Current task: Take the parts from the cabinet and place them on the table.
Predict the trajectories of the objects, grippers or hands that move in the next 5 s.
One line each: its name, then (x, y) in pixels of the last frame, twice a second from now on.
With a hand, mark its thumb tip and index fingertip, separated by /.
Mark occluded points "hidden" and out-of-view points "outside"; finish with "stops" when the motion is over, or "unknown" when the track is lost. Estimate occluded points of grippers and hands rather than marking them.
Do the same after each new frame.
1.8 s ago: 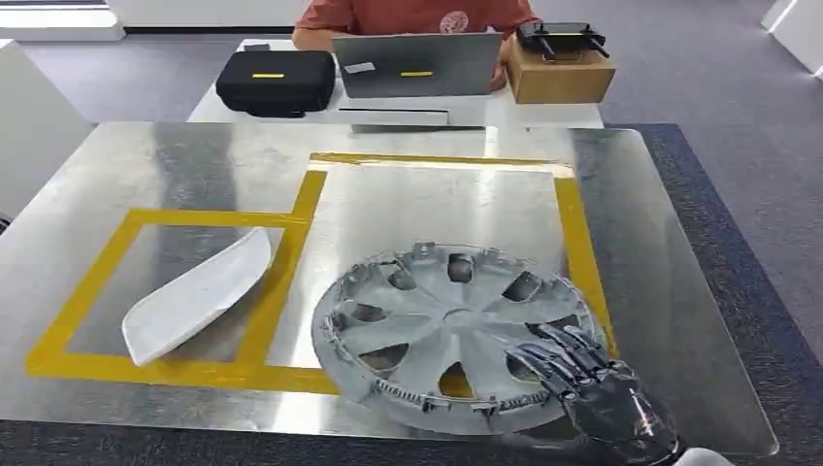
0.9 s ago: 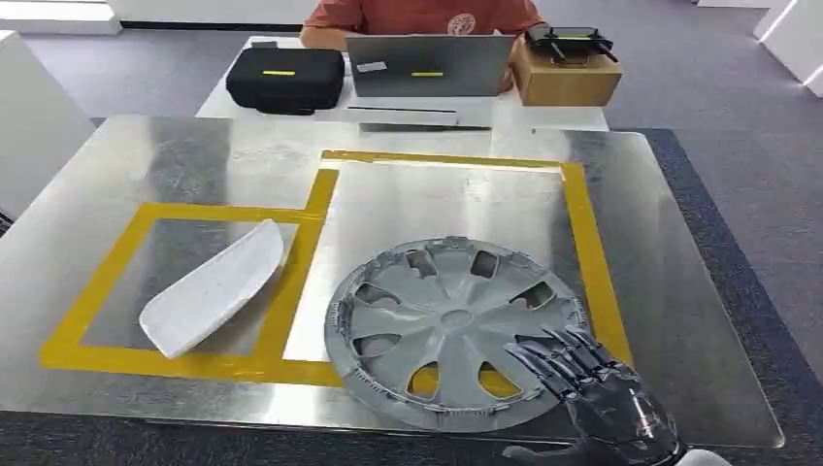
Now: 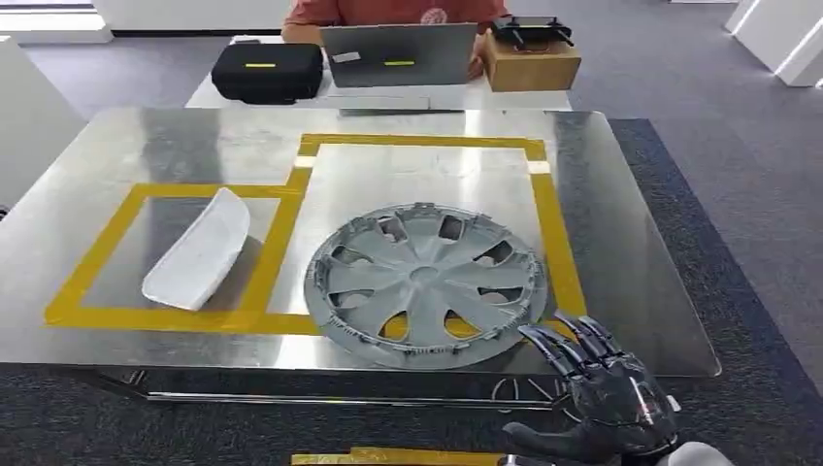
right robot hand: (503, 427)/(519, 328) (527, 400)/(562, 314) (651, 411)/(679, 348) outside outside outside outside outside outside outside outside

